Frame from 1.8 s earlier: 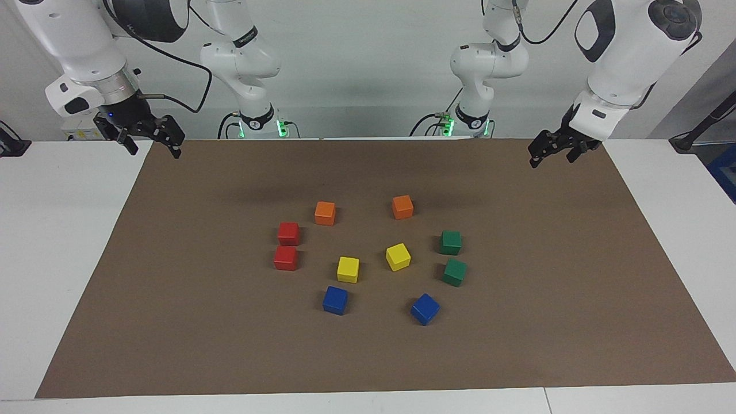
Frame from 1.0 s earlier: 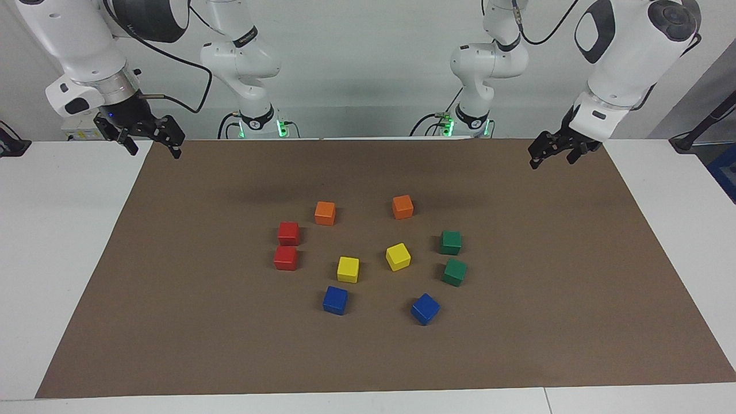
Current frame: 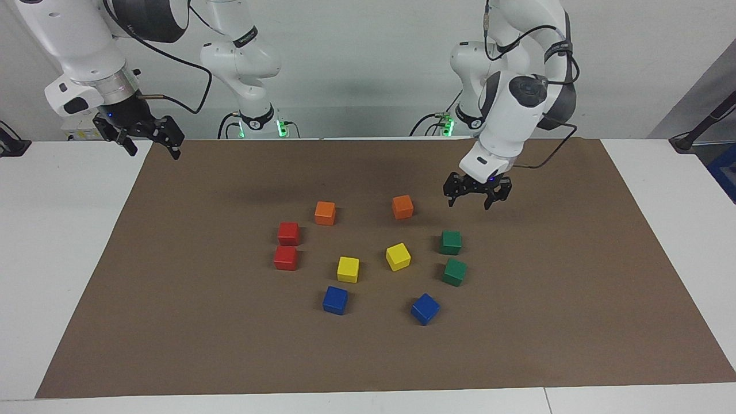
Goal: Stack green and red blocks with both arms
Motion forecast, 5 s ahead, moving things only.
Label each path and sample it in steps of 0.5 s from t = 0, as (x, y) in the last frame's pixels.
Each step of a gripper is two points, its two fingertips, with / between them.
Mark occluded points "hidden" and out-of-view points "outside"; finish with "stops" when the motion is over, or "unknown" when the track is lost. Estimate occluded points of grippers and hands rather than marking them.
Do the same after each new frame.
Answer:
red cube: (289, 233) (289, 233) (289, 233) (289, 233) (289, 233) (289, 233) (289, 233) (289, 233) (289, 233) (287, 231) (253, 223)
green cube: (451, 243) (451, 243) (449, 243) (448, 243) (447, 243) (447, 243) (444, 243) (442, 243) (452, 242) (530, 230) (562, 229)
robot's left gripper: (452, 205)/(485, 208) (435, 223)/(465, 227) (429, 236)/(459, 239) (429, 235)/(460, 239) (430, 237)/(461, 241) (428, 238)/(458, 243) (429, 239)/(454, 243) (432, 241)/(450, 244) (441, 240)/(459, 242) (509, 225)/(527, 226) (562, 223)/(578, 222)
robot's right gripper: (135, 153)/(175, 156) (140, 161)/(180, 164) (207, 191)/(243, 194) (251, 201)/(284, 208) (272, 209)/(304, 214) (274, 217)/(305, 223) (274, 222)/(304, 227) (275, 227)/(305, 231) (275, 228)/(305, 232) (281, 229)/(299, 232) (258, 215)/(276, 216)

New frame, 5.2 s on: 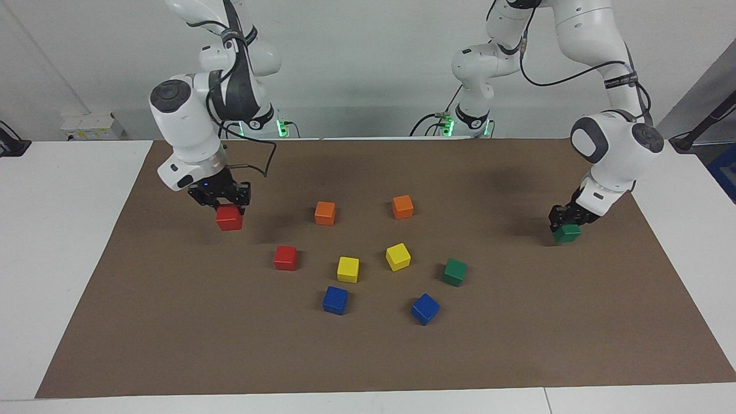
red cube: (229, 219) (201, 231) (195, 237) (197, 244) stops
green cube: (454, 273) (454, 273) (454, 273) (454, 273) (454, 273) (454, 273) (454, 273) (454, 273) (452, 273) (454, 273) (507, 253)
robot's left gripper: (555, 230)/(572, 229) (555, 240)/(571, 239) (558, 233)/(584, 235) (531, 233)/(567, 239) (452, 248)/(485, 258) (441, 257)/(473, 268) (437, 261)/(468, 272) (436, 264)/(467, 275) (437, 269)/(465, 279) (443, 272)/(461, 278) (498, 246)/(518, 250)
robot's right gripper: (223, 213)/(243, 213) (194, 227)/(213, 226) (187, 232)/(206, 232) (191, 239)/(209, 239) (193, 242)/(211, 242) (186, 241)/(216, 241) (191, 216)/(225, 216) (254, 213)/(289, 214) (259, 238)/(293, 239) (268, 247)/(301, 250) (269, 250)/(300, 253)

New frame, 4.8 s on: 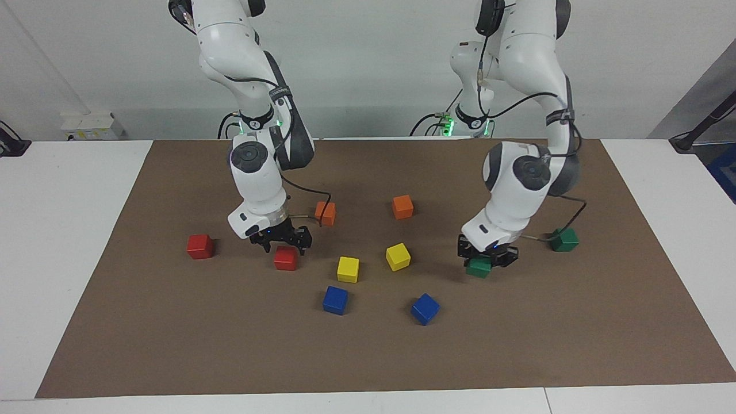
red cube: (285, 258) (285, 258) (283, 258) (228, 237) (191, 218) (184, 218) (186, 229) (190, 233) stops
green cube: (480, 265) (561, 231) (594, 227) (590, 234) (584, 237) (581, 236) stops
robot's left gripper: (469, 264)/(488, 269) (551, 225)/(571, 229) (583, 227)/(602, 228) (576, 238)/(594, 238) (568, 240)/(586, 240) (567, 238)/(585, 239) (566, 238)/(584, 239) (554, 235)/(582, 238) (554, 234)/(585, 237) (577, 223)/(612, 227) (592, 182)/(631, 185)
robot's right gripper: (269, 251)/(301, 254) (269, 250)/(300, 253) (276, 254)/(294, 256) (233, 237)/(252, 238) (181, 209)/(202, 206) (176, 216)/(196, 213) (178, 225)/(198, 223) (181, 232)/(201, 230) stops

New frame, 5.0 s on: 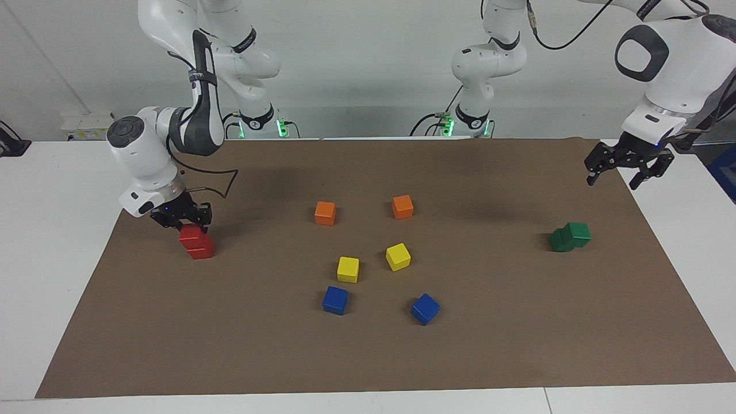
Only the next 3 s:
robot's left gripper: (592, 182)/(632, 186) (561, 171)/(597, 170) (554, 165)/(590, 164) (554, 157)/(590, 157) stops
robot's right gripper: (185, 233)/(205, 231) (185, 233)/(205, 232) (182, 233)/(208, 231) (177, 232)/(210, 229) (172, 215)/(208, 212) (153, 165)/(193, 163) (147, 167)/(187, 166)

